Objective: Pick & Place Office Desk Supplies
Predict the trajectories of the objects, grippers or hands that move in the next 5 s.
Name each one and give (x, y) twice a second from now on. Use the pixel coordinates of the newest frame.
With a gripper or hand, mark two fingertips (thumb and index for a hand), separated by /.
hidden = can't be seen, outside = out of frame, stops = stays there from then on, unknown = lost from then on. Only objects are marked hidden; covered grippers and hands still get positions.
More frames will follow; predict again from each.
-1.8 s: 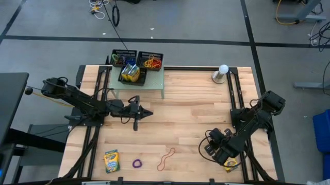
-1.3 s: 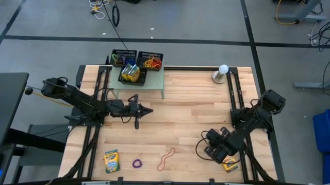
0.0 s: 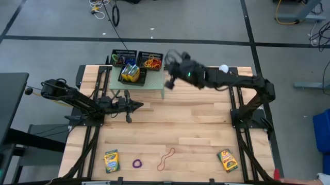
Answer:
yellow crayon box: (227, 160) (227, 160) (227, 160) (227, 160) (227, 160) (227, 160) (227, 160) (227, 160) (227, 160) (223, 156) (223, 153)
human hand: (280, 180)/(276, 183) (286, 168)/(282, 176) outside outside outside outside outside outside outside outside outside
robot's right gripper: (166, 66)/(166, 66) (158, 48)/(158, 47) (153, 52)/(153, 52) (152, 59)/(155, 55) (162, 66)/(164, 60) (187, 107)/(187, 107) (210, 144)/(210, 143) (233, 167)/(233, 163) (234, 173)/(234, 172) (216, 158)/(216, 157) (221, 162)/(222, 156)

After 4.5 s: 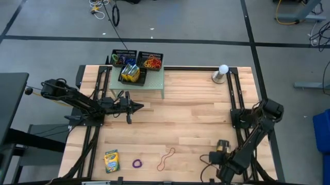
yellow crayon box: (223, 156) (223, 153) (218, 147) (203, 141) (186, 136) (182, 136) (181, 137) (180, 135) (179, 132) stops
robot's left gripper: (144, 105)/(144, 106) (144, 106)/(144, 106) (144, 105)/(144, 106) (144, 106)/(144, 106) (144, 106)/(144, 106) (145, 106)/(145, 107) (145, 107)/(145, 107) (145, 107)/(145, 107) (145, 107)/(145, 107) (146, 108)/(146, 109) (151, 115)/(151, 116)
robot's right gripper: (216, 158)/(216, 157) (221, 162)/(222, 156) (216, 153)/(216, 153) (195, 140)/(195, 140) (166, 125)/(166, 125) (180, 131)/(178, 124) (178, 136)/(177, 131) (175, 135)/(174, 134) (177, 119)/(177, 119) (183, 124)/(185, 120) (185, 134)/(188, 128)

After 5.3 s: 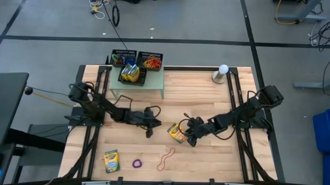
yellow crayon box: (178, 133) (173, 136) (172, 137) (172, 137) (171, 136) (170, 135) (169, 134) (167, 133) (165, 132) (163, 130) (155, 125)
robot's left gripper: (161, 122)/(161, 123) (162, 127)/(163, 130) (165, 131)/(166, 135) (167, 131)/(168, 135) (167, 133)/(167, 133) (167, 128)/(167, 128) (167, 128)/(167, 128) (162, 124)/(163, 129) (162, 123)/(163, 134) (160, 126)/(161, 132) (152, 123)/(153, 127)
robot's right gripper: (184, 135)/(186, 131) (179, 134)/(179, 134) (179, 134)/(179, 133) (179, 133)/(179, 132) (181, 133)/(181, 130) (176, 135)/(178, 129) (171, 138)/(172, 133) (170, 137)/(170, 133) (167, 135)/(167, 131) (165, 134)/(165, 130) (165, 132)/(165, 125)

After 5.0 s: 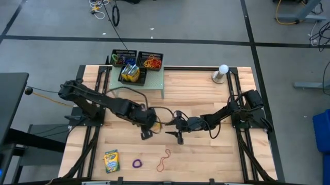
yellow crayon box: (155, 125) (138, 88) (138, 77) (138, 68) (138, 70) (138, 71) (138, 73) (138, 73) hidden hidden hidden
robot's left gripper: (152, 123)/(153, 127) (134, 92)/(137, 95) (134, 69)/(137, 71) (132, 69)/(135, 71) (131, 70)/(134, 72) (133, 72)/(135, 74) (136, 75)/(138, 77) (135, 74)/(139, 77) (134, 72)/(140, 78) (137, 68)/(143, 75) (149, 90)/(150, 92)

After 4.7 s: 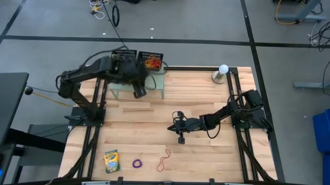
long red rubber band: (163, 160) (163, 160) (163, 160) (163, 160) (163, 160) (163, 160) (168, 148) (174, 104) (169, 62) (151, 61) (150, 62)
robot's left gripper: (142, 75)/(144, 81) (152, 99)/(152, 101) (154, 113)/(154, 115) (150, 114)/(150, 116) (150, 114)/(150, 116) (150, 114)/(150, 116) (150, 114)/(150, 116) (151, 113)/(151, 114) stops
robot's right gripper: (168, 129)/(168, 128) (168, 130)/(168, 129) (168, 130)/(168, 129) (168, 130)/(168, 129) (168, 150)/(168, 145) (166, 151)/(166, 150) (167, 138)/(167, 138) (173, 99)/(173, 99) (168, 56)/(168, 56) (152, 50)/(152, 50) (155, 51)/(157, 49)

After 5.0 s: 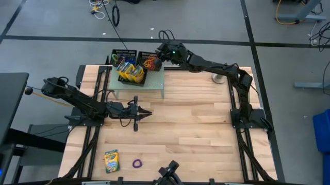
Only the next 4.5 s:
robot's left gripper: (152, 113)/(152, 114) (152, 113)/(152, 114) (152, 113)/(152, 114) (152, 113)/(152, 114) (152, 114)/(152, 115) (149, 134)/(149, 134) (149, 145)/(148, 148) (145, 149)/(145, 152) (139, 157)/(138, 164) (137, 159)/(137, 160)
robot's right gripper: (155, 51)/(157, 49) (154, 56)/(159, 50) (153, 65)/(153, 64) (153, 66)/(153, 66) (157, 61)/(157, 61) (173, 87)/(173, 87) (180, 107)/(181, 106) stops

